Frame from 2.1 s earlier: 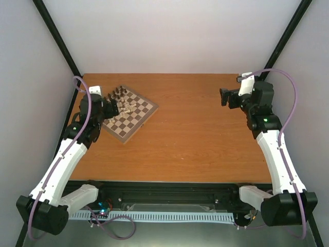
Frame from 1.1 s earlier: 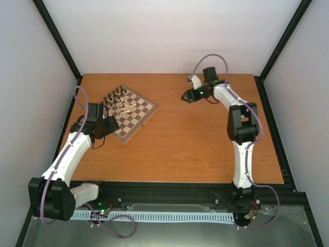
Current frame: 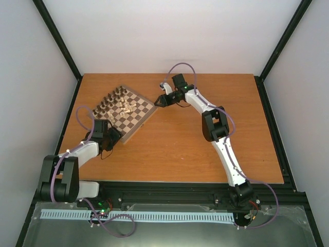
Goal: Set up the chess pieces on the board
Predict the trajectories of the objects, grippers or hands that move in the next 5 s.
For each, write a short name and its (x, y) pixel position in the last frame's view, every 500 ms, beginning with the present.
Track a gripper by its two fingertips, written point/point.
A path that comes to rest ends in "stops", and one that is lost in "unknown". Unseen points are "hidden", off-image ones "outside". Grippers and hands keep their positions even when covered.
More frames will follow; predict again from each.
wooden chessboard: (124, 113) (127, 112) (131, 111) (143, 117) (156, 128) (157, 132) (161, 130) (164, 131) stops
white pawn: (110, 120) (112, 119) (115, 118) (125, 120) (137, 127) (138, 131) (141, 129) (145, 130) stops
white rook: (113, 121) (115, 119) (118, 118) (128, 120) (140, 127) (141, 132) (144, 130) (148, 131) stops
white knight: (109, 113) (112, 111) (116, 109) (128, 112) (143, 119) (144, 123) (147, 122) (150, 123) stops
white pawn: (111, 117) (113, 115) (116, 113) (127, 116) (141, 123) (141, 127) (144, 126) (148, 127) stops
white bishop: (121, 114) (123, 113) (128, 113) (138, 118) (150, 129) (151, 133) (154, 131) (157, 132) stops
white pawn: (123, 115) (125, 115) (129, 115) (139, 121) (151, 131) (152, 135) (155, 134) (159, 134) stops
robot's left gripper: (114, 141)/(120, 133) (115, 135)/(120, 129) (115, 134)/(120, 129) (119, 135)/(125, 131) (128, 143)/(135, 140) (126, 145)/(135, 142) (133, 143)/(140, 141) (137, 147)/(144, 145) (127, 151)/(138, 147) (136, 125)/(144, 124) (139, 132)/(145, 132)
robot's right gripper: (154, 105)/(159, 104) (153, 107)/(156, 106) (160, 116)/(162, 114) (170, 132)/(172, 130) (183, 158)/(186, 155) (192, 144)/(195, 141) (187, 140)/(190, 138) (191, 150)/(194, 148) (197, 145)/(201, 143) (203, 135)/(208, 130) (203, 136)/(208, 130)

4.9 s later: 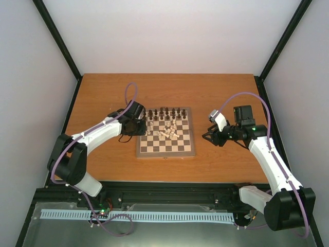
white pawn: (145, 132) hidden hidden hidden hidden hidden hidden hidden hidden (143, 142) (143, 142)
robot's left gripper: (139, 131)/(145, 131) (141, 130)/(146, 130) (143, 131)/(148, 131) (145, 131)/(146, 131) (142, 139)/(143, 139) (144, 143)/(145, 143) (143, 142)/(145, 142) (143, 141)/(146, 141) (142, 139)/(147, 139) (145, 132)/(151, 132) (146, 132)/(151, 132)

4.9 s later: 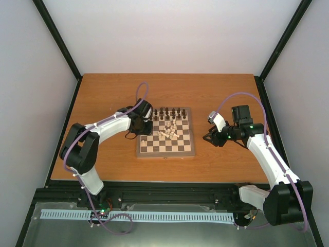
robot's left gripper: (146, 132)/(151, 132) (147, 132)/(151, 132) (144, 128)/(146, 129) (143, 148)/(145, 149) (140, 150)/(142, 150) (142, 148)/(144, 149) (143, 147)/(145, 148) (143, 148)/(147, 149) (142, 139)/(148, 141) (150, 125)/(156, 126) (148, 123)/(154, 124)

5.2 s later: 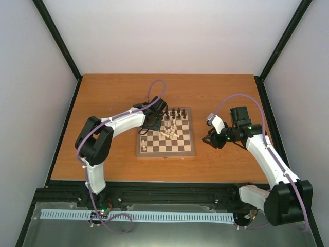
robot's left gripper: (149, 124)/(155, 125) (152, 121)/(157, 122) (155, 122)/(156, 122) (157, 122)/(158, 122) (150, 139)/(152, 140) (150, 145)/(151, 145) (151, 146)/(152, 146) (149, 145)/(153, 146) (150, 130)/(156, 131) (148, 126)/(154, 127) (152, 125)/(154, 126)

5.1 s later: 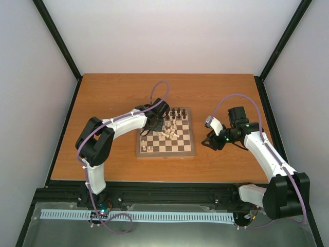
robot's left gripper: (153, 125)/(154, 126) (149, 129)/(150, 130) (149, 141)/(150, 141) (149, 143)/(151, 143) (150, 143)/(152, 143) (149, 141)/(152, 142) (151, 131)/(157, 133) (158, 132)/(163, 133) (160, 133)/(162, 134) (156, 136)/(157, 136) (155, 145)/(157, 146)

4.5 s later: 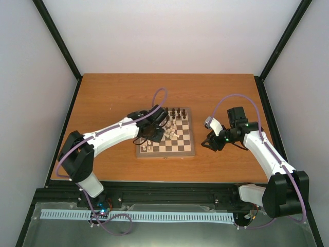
robot's left gripper: (156, 136)/(157, 137) (155, 145)/(157, 146) (155, 146)/(157, 146) (155, 144)/(158, 145) (154, 139)/(160, 141) (157, 133)/(162, 136) (158, 135)/(161, 136) (158, 135)/(159, 136) (156, 140)/(157, 140) (156, 142)/(158, 143) (156, 128)/(163, 131)

